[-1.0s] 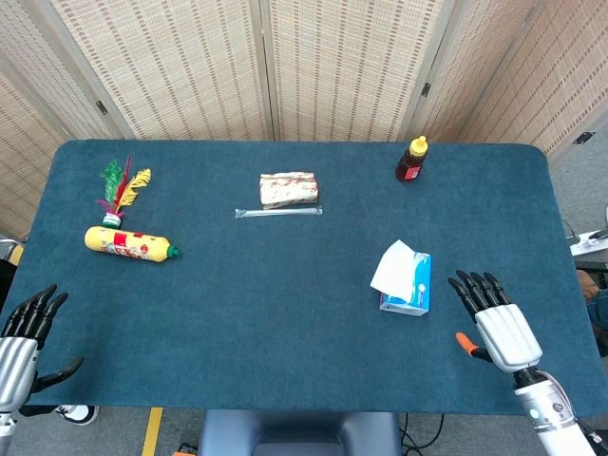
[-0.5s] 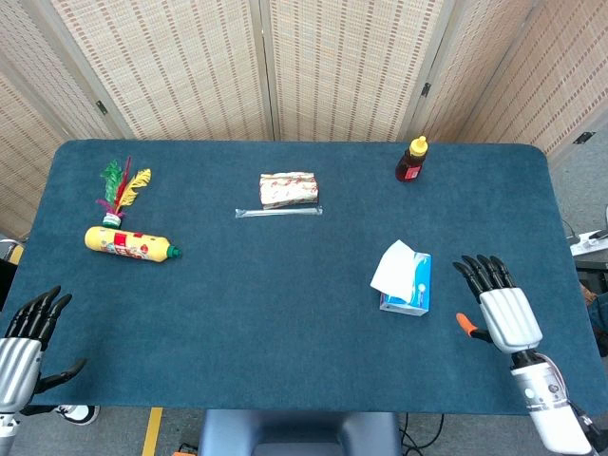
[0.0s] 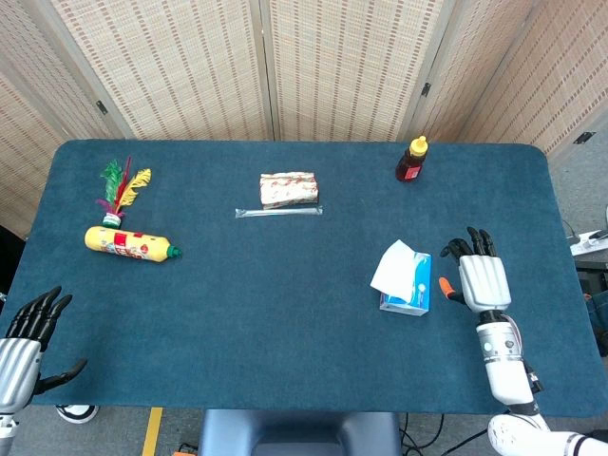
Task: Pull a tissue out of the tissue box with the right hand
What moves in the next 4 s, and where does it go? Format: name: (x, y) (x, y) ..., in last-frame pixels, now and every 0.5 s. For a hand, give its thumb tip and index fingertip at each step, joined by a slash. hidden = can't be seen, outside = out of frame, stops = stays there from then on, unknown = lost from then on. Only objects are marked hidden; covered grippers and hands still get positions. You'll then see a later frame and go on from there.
white tissue: (395, 271) (395, 271) (395, 271) (393, 272) (392, 271) (390, 275) (388, 287) (413, 307) (427, 317)
right robot hand: (441, 279)/(441, 255) (426, 266)/(427, 243) (411, 259)/(413, 239) (399, 256)/(399, 242) (394, 259)/(396, 243) (388, 253)/(388, 241) (392, 269)/(388, 262) (421, 317)/(415, 313) (440, 352)/(431, 319)

